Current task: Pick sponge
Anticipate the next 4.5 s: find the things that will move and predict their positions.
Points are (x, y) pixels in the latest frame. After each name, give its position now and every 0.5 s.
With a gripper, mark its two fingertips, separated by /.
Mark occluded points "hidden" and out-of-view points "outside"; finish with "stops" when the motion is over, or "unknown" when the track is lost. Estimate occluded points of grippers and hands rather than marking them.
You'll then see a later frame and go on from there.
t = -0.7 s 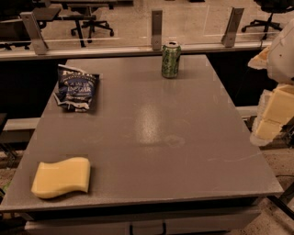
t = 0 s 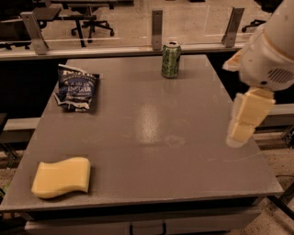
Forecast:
yellow sponge: (62, 178) (62, 178) (62, 178) (62, 178) (62, 178) (62, 178) (62, 178) (60, 173) (60, 151) (60, 131)
robot gripper: (234, 144)/(225, 67) (198, 153)/(185, 79) (156, 173)/(141, 97) (128, 186)/(116, 112) (100, 199)/(91, 127) (87, 210)/(79, 138) (76, 200)/(73, 155) (75, 187)/(73, 158) (76, 161)/(74, 137) (77, 139)/(75, 116)

